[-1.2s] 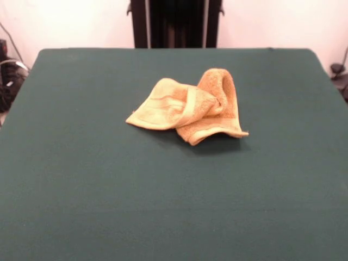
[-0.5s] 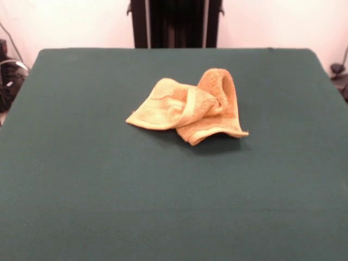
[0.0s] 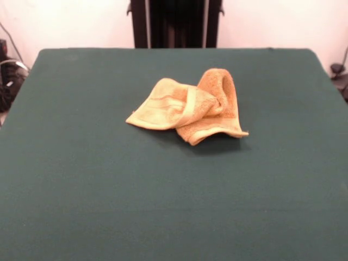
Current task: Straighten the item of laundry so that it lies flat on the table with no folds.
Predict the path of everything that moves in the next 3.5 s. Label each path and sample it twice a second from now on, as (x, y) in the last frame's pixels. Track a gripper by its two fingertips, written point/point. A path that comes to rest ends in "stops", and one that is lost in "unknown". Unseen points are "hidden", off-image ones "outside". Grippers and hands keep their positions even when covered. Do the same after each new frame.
gripper: outside outside outside outside outside outside (267, 10)/(246, 10) (256, 33)/(236, 33)

